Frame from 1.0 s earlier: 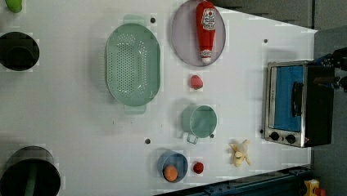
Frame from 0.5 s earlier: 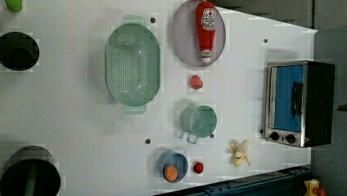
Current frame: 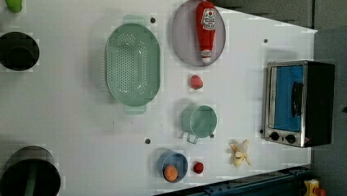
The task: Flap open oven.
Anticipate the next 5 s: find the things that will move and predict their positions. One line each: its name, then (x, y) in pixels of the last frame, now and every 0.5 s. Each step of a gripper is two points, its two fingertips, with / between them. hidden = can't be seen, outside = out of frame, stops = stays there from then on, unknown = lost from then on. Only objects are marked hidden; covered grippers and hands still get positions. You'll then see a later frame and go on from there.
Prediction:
blue oven door with black handle: (288, 99) (288, 99) (288, 99) (288, 99) (288, 99) (288, 99) (288, 99) (284, 99) (269, 98) (258, 97) (257, 97)
robot gripper: (342, 110)/(345, 110) (339, 114)/(343, 118) outside outside outside (300, 101)/(295, 101) (299, 102)/(294, 102) (286, 100)/(283, 100) (260, 99)/(256, 100) (247, 99)/(243, 100) (243, 98)/(235, 100)

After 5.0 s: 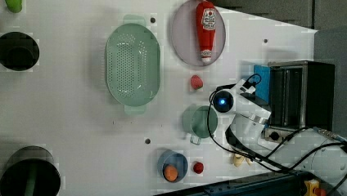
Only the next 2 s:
robot gripper: (243, 98)/(235, 100) (257, 79)/(252, 86) (275, 68)/(273, 79) (304, 83)/(303, 90) (323, 93)/(324, 99)

